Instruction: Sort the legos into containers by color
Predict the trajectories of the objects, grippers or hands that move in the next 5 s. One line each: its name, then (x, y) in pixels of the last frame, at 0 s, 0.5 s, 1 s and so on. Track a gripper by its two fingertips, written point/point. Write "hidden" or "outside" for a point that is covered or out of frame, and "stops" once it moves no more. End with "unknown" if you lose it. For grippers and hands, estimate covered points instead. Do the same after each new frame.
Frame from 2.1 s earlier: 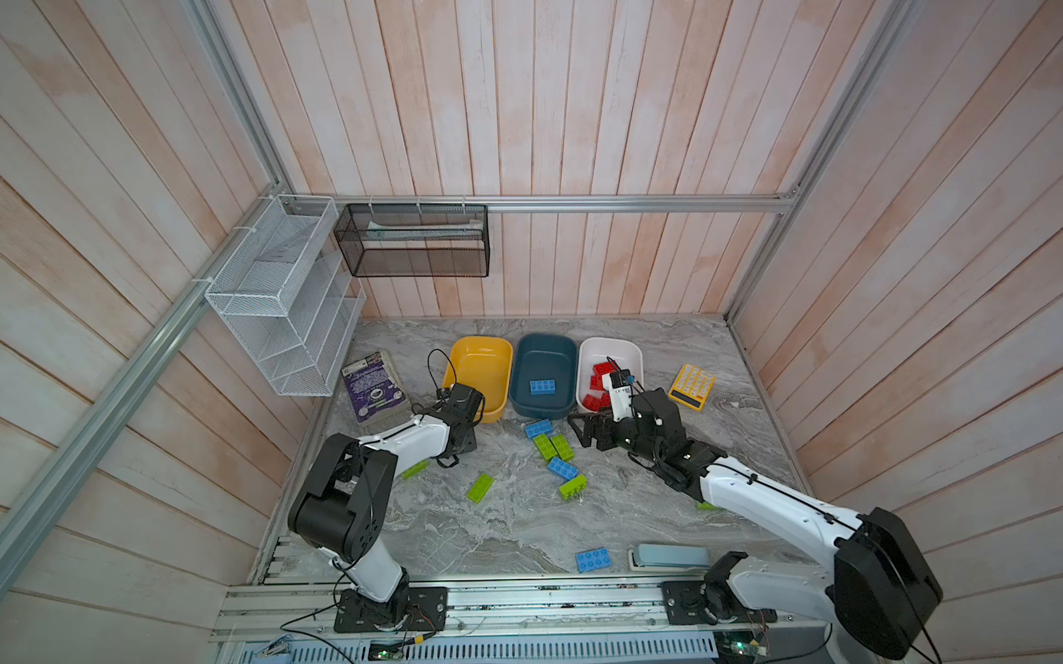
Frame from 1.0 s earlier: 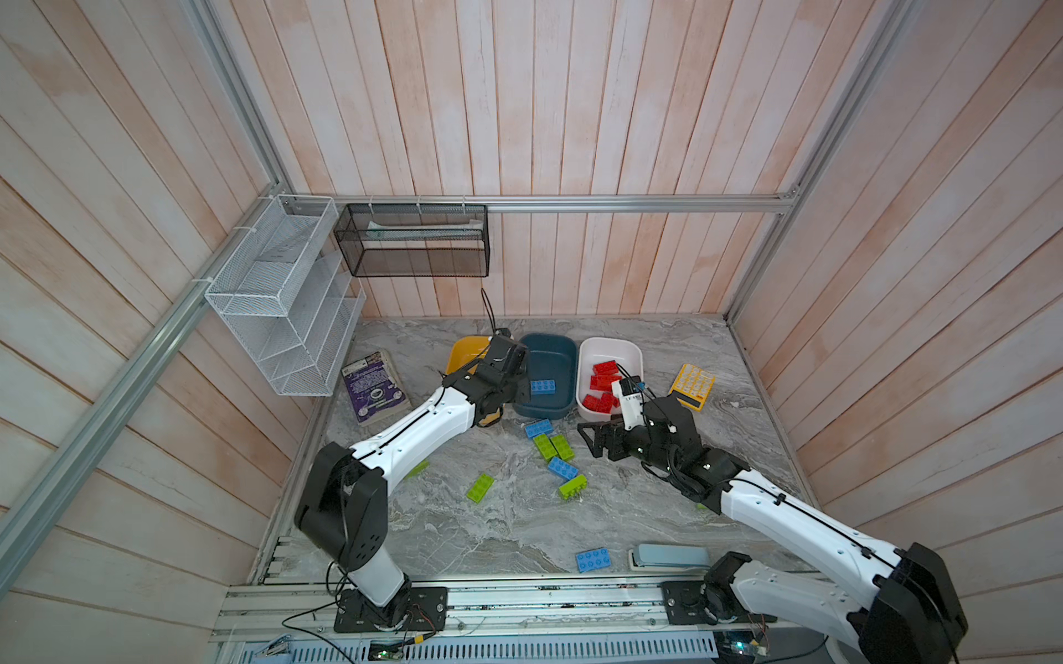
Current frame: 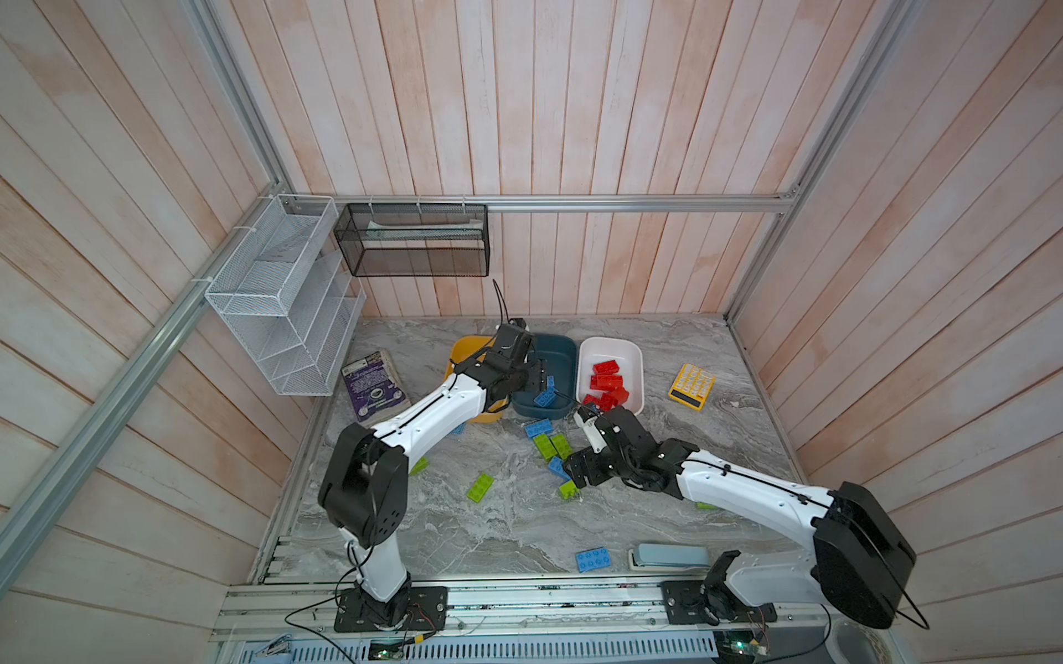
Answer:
blue lego brick: (563, 468) (563, 468) (562, 469) (560, 460) (547, 401) (545, 377) (540, 386) stops
left gripper: (541, 362)/(541, 388) (505, 396)/(503, 425) (489, 410)/(487, 441) (484, 417)/(482, 449) (475, 436)/(477, 464) (468, 444)/(472, 472) (467, 441)/(472, 468) (468, 433)/(470, 458) (470, 423)/(466, 446) stops
right gripper: (563, 463)/(578, 488) (551, 473)/(565, 495) (550, 472)/(564, 494) (553, 464)/(566, 486) (543, 413)/(556, 436) (540, 381)/(552, 401) (543, 385)/(556, 409) (558, 402)/(572, 428) (562, 403)/(579, 433) stops

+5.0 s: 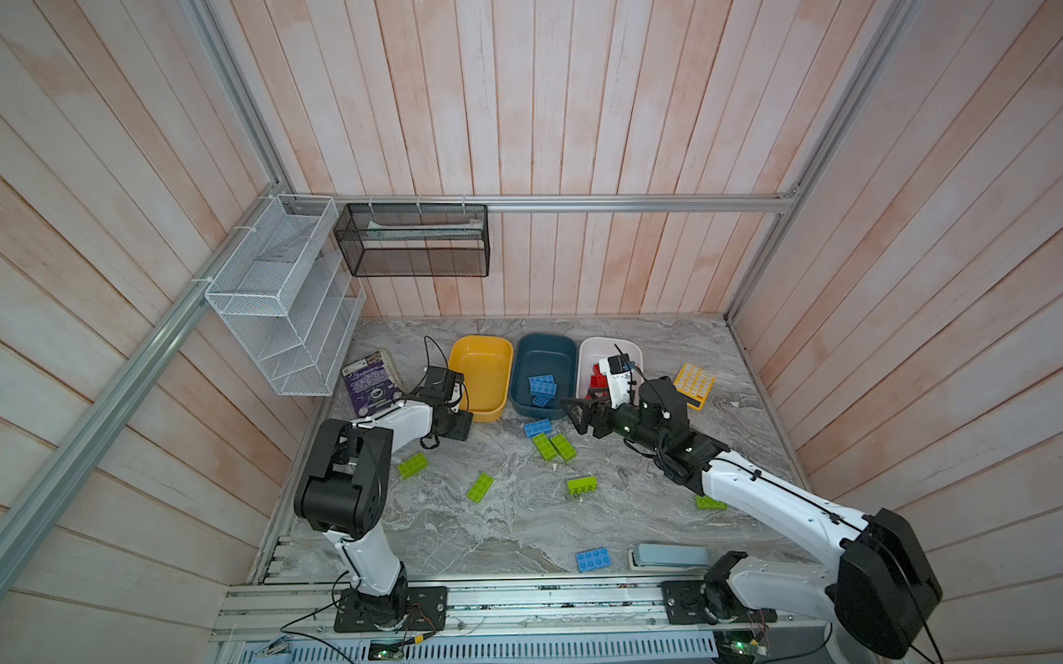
left gripper: (470, 415)/(465, 438) (471, 412)/(466, 436) (504, 388)/(497, 409) (546, 372)/(541, 392) (555, 358)/(551, 383) (534, 369)/(530, 398) (506, 397)/(501, 432) (501, 409)/(493, 445) (498, 412)/(490, 448) (492, 422)/(484, 460) (486, 440)/(481, 475)
right gripper: (563, 403)/(580, 433) (564, 404)/(581, 434) (571, 412)/(588, 442) (585, 441)/(603, 471) (584, 468)/(601, 495) (572, 496)/(588, 521) (568, 531)/(578, 559) (566, 546)/(576, 574) (563, 530)/(572, 555) (553, 471)/(560, 492) (538, 388)/(545, 408)

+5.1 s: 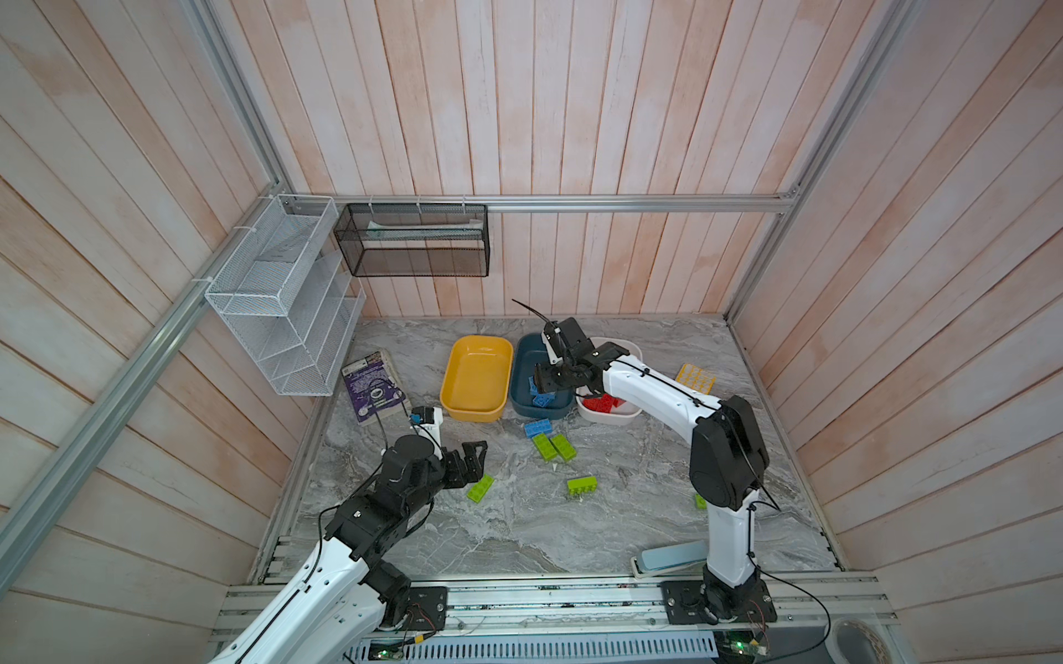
blue lego brick: (538, 428) (538, 428) (538, 428) hidden hidden hidden hidden hidden hidden (545, 385) (545, 383)
left gripper: (485, 443)/(480, 478) (498, 450)/(493, 483) (529, 435)/(529, 464) (555, 425)/(559, 446) (556, 427)/(561, 442) (556, 429)/(559, 446) (553, 430)/(555, 447) (552, 384)/(557, 398) (556, 360)/(557, 377) (545, 360)/(544, 388) (504, 397)/(504, 431)
right gripper: (535, 372)/(541, 392) (538, 345)/(543, 370) (564, 368)/(574, 393) (595, 407)/(606, 436) (596, 410)/(608, 440) (596, 414)/(608, 443) (596, 417)/(610, 447) (600, 428)/(613, 458) (598, 439)/(611, 467) (578, 453)/(591, 477) (561, 452)/(572, 474)

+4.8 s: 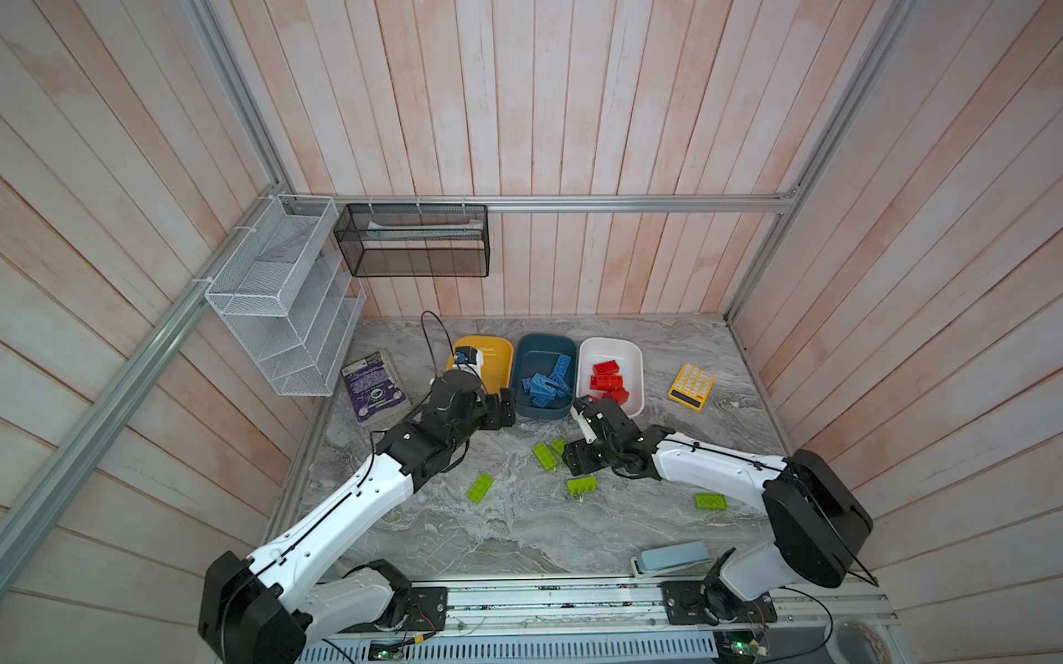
green lego brick: (565, 448) (565, 448) hidden hidden (473, 373) (474, 392) (475, 402) (475, 402) (475, 402) hidden (475, 402)
green lego brick: (480, 486) (480, 486) (480, 486) (480, 486) (480, 486) hidden hidden hidden hidden hidden (488, 393)
left gripper: (512, 392)/(512, 425) (490, 408)/(488, 443) (480, 415)/(480, 452) (479, 435)/(479, 470) (477, 456)/(477, 488) (486, 474)/(487, 506) (493, 490)/(493, 515) (492, 488)/(493, 505) (504, 469)/(504, 485) (493, 405)/(495, 422) (491, 366)/(493, 389)
right gripper: (561, 452)/(573, 475) (560, 453)/(570, 473) (556, 450)/(568, 471) (519, 418)/(531, 438) (481, 386)/(494, 405) (487, 378)/(499, 398) (522, 383)/(533, 405) (550, 405)/(565, 428) (559, 417)/(576, 441) (571, 437)/(586, 462) (574, 451)/(589, 476)

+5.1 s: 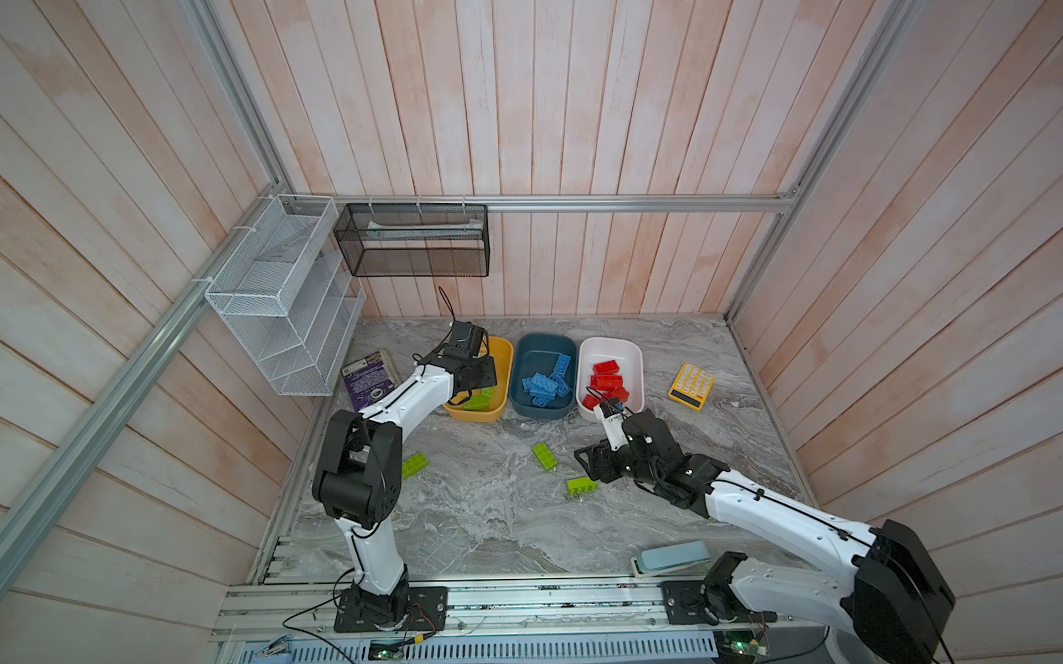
green lego brick: (545, 455) (545, 455) (545, 455) (542, 451) (536, 442) (512, 407) (503, 393) (496, 382) stops
left gripper: (492, 360)/(493, 385) (488, 366)/(488, 396) (470, 392)/(468, 428) (459, 408)/(457, 445) (447, 410)/(450, 448) (438, 412)/(444, 452) (438, 418)/(448, 452) (437, 425)/(449, 452) (427, 435)/(437, 452) (426, 444)/(437, 457) (428, 435)/(440, 448)
right gripper: (575, 453)/(590, 478) (557, 466)/(573, 489) (543, 465)/(555, 487) (538, 461)/(551, 484) (535, 453)/(548, 476) (510, 421)/(524, 444) (497, 404)/(510, 425) (494, 396)/(508, 417) (531, 425)/(550, 450) stops

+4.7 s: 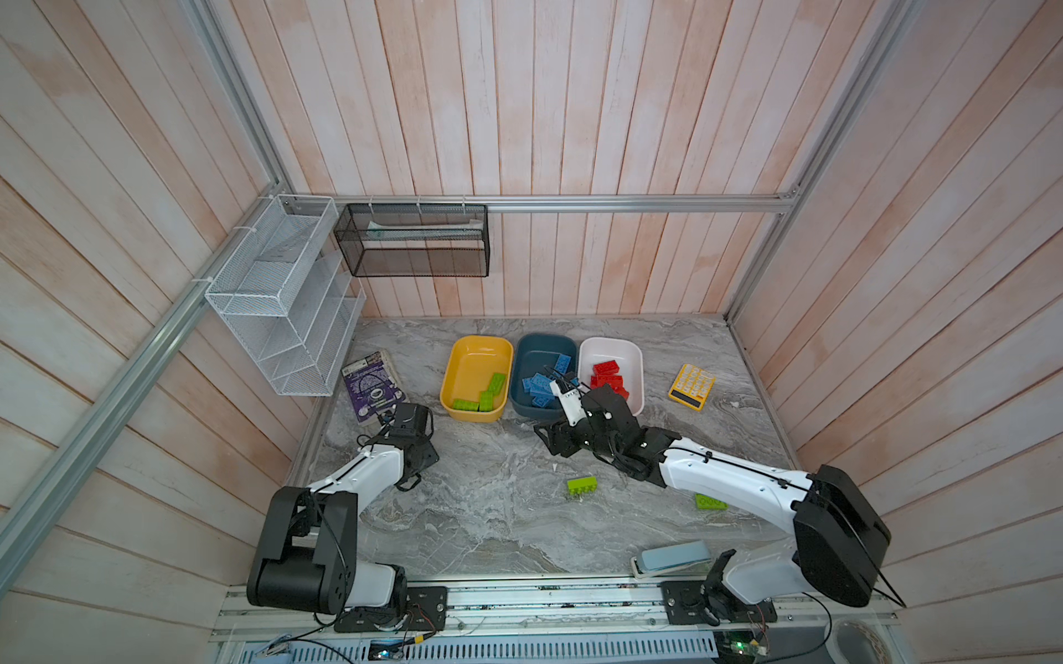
green lego brick: (581, 486) (581, 486) (581, 486) (581, 486) (581, 486) hidden hidden hidden hidden hidden (483, 393)
left gripper: (425, 448)/(437, 460) (430, 427)/(442, 440) (450, 378)/(459, 395) (472, 354)/(481, 377) (480, 342)/(488, 371) (469, 367)/(476, 398) (458, 392)/(465, 425) (449, 404)/(455, 441) (440, 415)/(444, 457) (435, 412)/(441, 452) (432, 398)/(442, 434)
right gripper: (535, 428)/(553, 455) (535, 427)/(555, 453) (550, 442)/(569, 469) (565, 462)/(581, 490) (566, 477)/(578, 503) (562, 482)/(571, 505) (558, 486)/(565, 506) (520, 442)/(529, 462) (482, 398)/(493, 418) (517, 378)/(524, 403) (600, 374)/(599, 407)

